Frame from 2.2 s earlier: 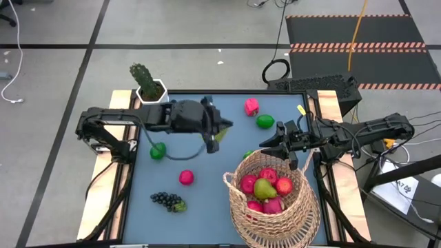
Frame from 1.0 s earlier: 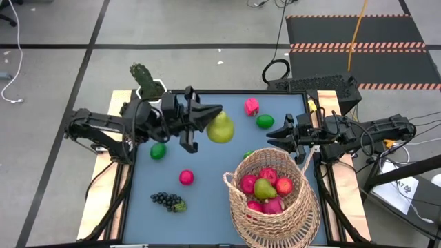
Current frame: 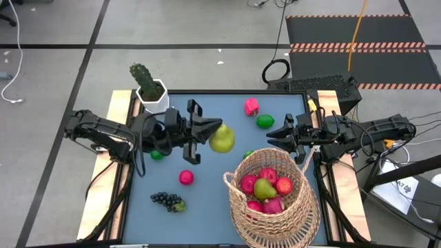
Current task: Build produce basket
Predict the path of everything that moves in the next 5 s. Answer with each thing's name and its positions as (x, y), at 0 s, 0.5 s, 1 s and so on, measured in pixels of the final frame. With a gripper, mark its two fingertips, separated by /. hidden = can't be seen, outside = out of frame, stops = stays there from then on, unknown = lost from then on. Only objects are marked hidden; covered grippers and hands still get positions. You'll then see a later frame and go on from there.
green pear: (222, 138) (222, 138) (222, 138) (222, 138) (224, 139) (229, 142) stops
robot's left gripper: (222, 122)/(222, 123) (222, 134)/(222, 135) (223, 139)/(223, 139) (223, 139)/(223, 140) (224, 127)/(224, 128) (231, 122)/(231, 122) (234, 123)/(235, 124) (237, 126)/(237, 126) stops
robot's right gripper: (268, 140)/(266, 135) (268, 140)/(266, 135) (268, 140)/(266, 135) (268, 140)/(266, 135) (271, 131)/(269, 126) (258, 127)/(257, 122) (249, 137)/(248, 127) (242, 139)/(241, 125) (243, 143)/(241, 127) (236, 145)/(235, 127) (227, 143)/(226, 127)

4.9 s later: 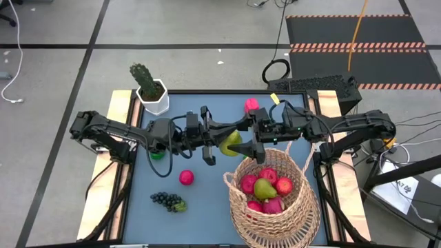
green pear: (231, 143) (231, 143) (232, 142) (250, 148) (266, 164) (277, 181) (286, 196) (288, 199) stops
robot's left gripper: (237, 126)/(237, 127) (237, 126)/(237, 127) (236, 123)/(237, 128) (235, 118)/(238, 133) (237, 128)/(240, 137) (239, 135)/(240, 142) (239, 136)/(240, 142) (239, 138)/(240, 145) (238, 145)/(239, 151) (232, 157)/(234, 163) (203, 163)/(206, 169)
robot's right gripper: (228, 146)/(226, 128) (227, 138)/(227, 128) (228, 138)/(228, 128) (245, 145)/(244, 135) (262, 160)/(263, 152) (266, 184)/(268, 177) (276, 194)/(277, 187) (280, 199)/(280, 189) (269, 203)/(267, 193) (261, 197)/(257, 190) (261, 171)/(256, 165)

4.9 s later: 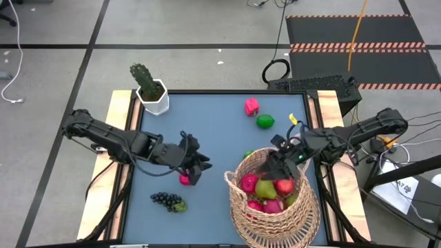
red pomegranate: (186, 177) (186, 177) (186, 177) (186, 177) hidden (192, 176) (194, 177) (199, 179) (204, 177) (210, 162) (216, 147)
robot's left gripper: (210, 160)/(213, 166) (182, 169)/(188, 176) (173, 171)/(188, 177) (176, 174)/(191, 180) (180, 176)/(195, 182) (183, 176)/(196, 183) (184, 177)/(197, 184) (188, 178)/(197, 185) (204, 178)/(211, 187) (209, 163)/(215, 175) (214, 141)/(218, 156)
robot's right gripper: (261, 178)/(256, 173) (260, 154)/(255, 148) (258, 151)/(255, 145) stops

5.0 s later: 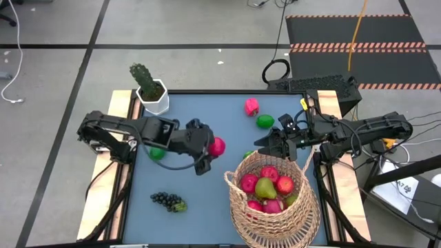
red pomegranate: (216, 147) (218, 138) (218, 139) (218, 139) (218, 139) (219, 137) (222, 134) (228, 130) (233, 131) (236, 135) (237, 137)
robot's left gripper: (214, 141)/(218, 156) (221, 128)/(219, 146) (223, 128)/(218, 144) (223, 128)/(217, 144) (222, 128)/(218, 145) (219, 128)/(222, 146) (220, 129)/(228, 143) (230, 123)/(235, 140) (234, 120)/(238, 139) (238, 126)/(242, 145) (240, 129)/(243, 148)
robot's right gripper: (258, 150)/(254, 144) (258, 150)/(254, 144) (258, 150)/(254, 144) (258, 150)/(254, 144) (258, 150)/(254, 144) (258, 150)/(254, 144) (258, 150)/(254, 144) (261, 145)/(255, 143) (257, 141)/(248, 144) (253, 141)/(243, 144) (251, 139)/(242, 141)

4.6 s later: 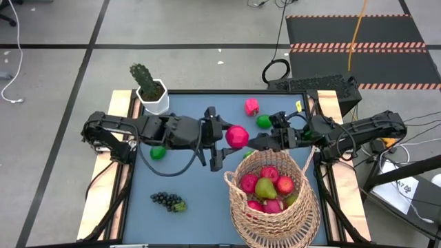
red pomegranate: (237, 136) (237, 137) (238, 137) (238, 136) (238, 134) (241, 135) (243, 135) (254, 135) (260, 134) (260, 143) (257, 161)
robot's left gripper: (239, 128)/(242, 147) (240, 129)/(243, 148) (240, 129)/(243, 148) (240, 127)/(243, 146) (240, 125)/(243, 144) (242, 126)/(246, 145) (241, 124)/(246, 148) (231, 122)/(234, 147) (224, 119)/(227, 144) stops
robot's right gripper: (253, 140)/(243, 143) (250, 138)/(242, 141) (248, 137)/(241, 139) (242, 133)/(233, 136) (239, 130)/(230, 133) (237, 131)/(230, 133) (238, 133)/(230, 135) (251, 133)/(240, 135) (254, 134)/(249, 133) (252, 146)/(253, 144) (247, 166)/(248, 160)

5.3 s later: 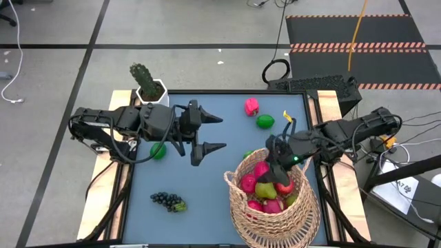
red pomegranate: (263, 171) (271, 175) (273, 179) (276, 184) (279, 188) (284, 195) (287, 197) stops
robot's left gripper: (223, 121)/(227, 144) (223, 121)/(227, 144) (223, 121)/(227, 144) (223, 121)/(227, 145) (223, 121)/(227, 144) (220, 124)/(224, 147) (219, 119)/(225, 141) (219, 106)/(230, 123) (222, 108)/(235, 122) (216, 103)/(228, 118) (201, 107)/(213, 122)
robot's right gripper: (257, 180)/(257, 170) (268, 187)/(269, 174) (270, 193)/(272, 180) (272, 194)/(276, 180) (276, 197)/(278, 181) (275, 196)/(277, 181) (275, 183)/(275, 169) (272, 142)/(275, 129) (269, 124)/(276, 111) (263, 113)/(274, 110) (251, 104)/(263, 104)

